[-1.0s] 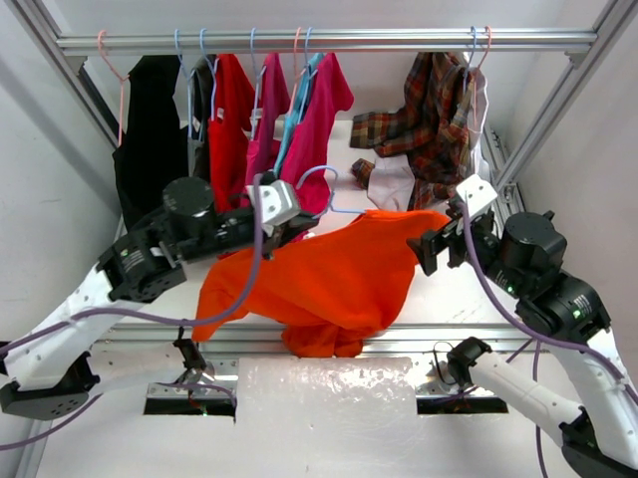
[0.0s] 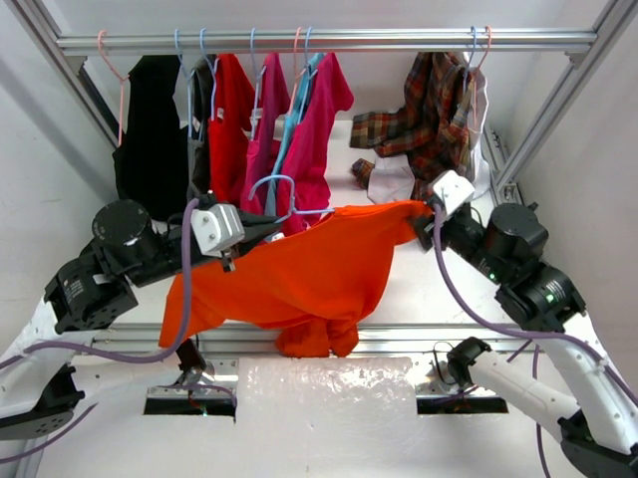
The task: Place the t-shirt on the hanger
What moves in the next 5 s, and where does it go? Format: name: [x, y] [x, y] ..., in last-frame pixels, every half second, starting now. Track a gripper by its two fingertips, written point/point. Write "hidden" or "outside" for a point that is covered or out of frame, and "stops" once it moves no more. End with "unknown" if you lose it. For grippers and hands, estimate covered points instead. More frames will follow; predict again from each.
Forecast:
orange t-shirt: [297, 275] [296, 272] [295, 271] [322, 269] [354, 267] [418, 251] [415, 234] [381, 197] [368, 190] stops
light blue hanger: [297, 213] [302, 203] [306, 197] [336, 193] [371, 190] [474, 177] [449, 133] [406, 92] [390, 98] [377, 98] [378, 98]
robot's left gripper: [286, 223]/[286, 223] [279, 191]/[279, 191] [289, 201]/[289, 201] [327, 230]/[327, 230] [330, 211]/[334, 233] [203, 123]/[251, 145] [233, 190]/[273, 203] [230, 208]/[270, 222] [223, 207]/[265, 218] [218, 202]/[259, 205] [185, 216]/[227, 212]
robot's right gripper: [403, 216]/[423, 197] [420, 214]/[420, 214] [410, 220]/[435, 196] [405, 266]/[411, 242] [420, 270]/[420, 270] [508, 276]/[508, 276] [453, 218]/[453, 218] [410, 139]/[410, 139] [377, 161]/[377, 161] [374, 163]/[375, 163] [390, 214]/[429, 206]

